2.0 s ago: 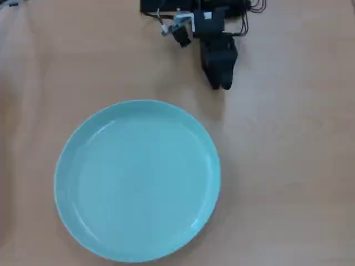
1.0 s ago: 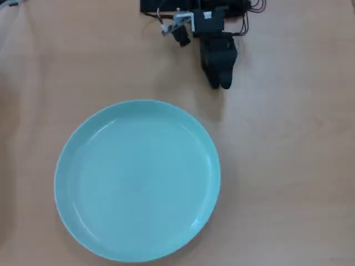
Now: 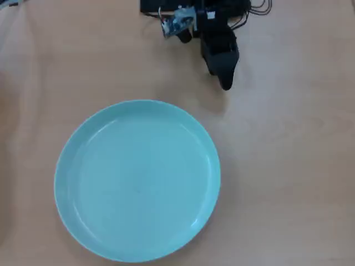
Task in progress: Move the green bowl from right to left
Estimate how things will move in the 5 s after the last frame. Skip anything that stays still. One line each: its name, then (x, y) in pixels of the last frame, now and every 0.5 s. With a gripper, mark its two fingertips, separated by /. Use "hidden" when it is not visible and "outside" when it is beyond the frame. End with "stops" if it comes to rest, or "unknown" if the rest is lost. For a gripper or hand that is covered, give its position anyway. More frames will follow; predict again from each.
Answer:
gripper: (227, 91)/(219, 78) (241, 81)/(229, 68) (242, 67)/(230, 55) (218, 72)/(220, 55) (183, 93)/(200, 75) (170, 114)/(190, 95) (171, 123)/(190, 103) (166, 134)/(185, 115) (171, 131)/(181, 122) (179, 125)/(179, 125) (184, 126)/(184, 126)

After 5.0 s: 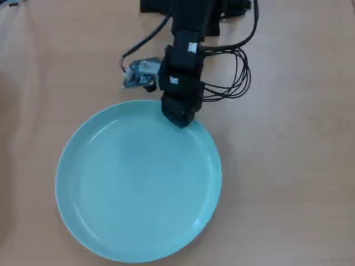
turquoise green shallow bowl: (139, 181) (165, 186) (231, 184) (295, 172) (339, 150) (349, 144) stops
gripper: (184, 126)/(184, 126) (210, 130)/(210, 130) (250, 125)/(250, 125) (288, 108)/(288, 108) (314, 86)/(314, 86) (316, 84)/(316, 84) (309, 89)/(309, 89) (307, 96)/(292, 80) (315, 82)/(293, 62) (272, 76)/(254, 64) (232, 87)/(221, 76)

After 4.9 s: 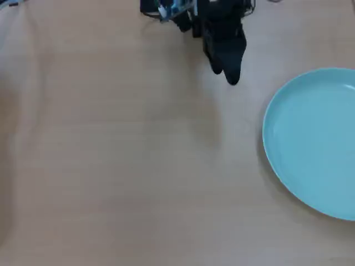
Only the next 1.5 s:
gripper: (235, 84)/(223, 73) (224, 93)/(215, 80) (215, 88)/(210, 80) (216, 85)/(211, 79)

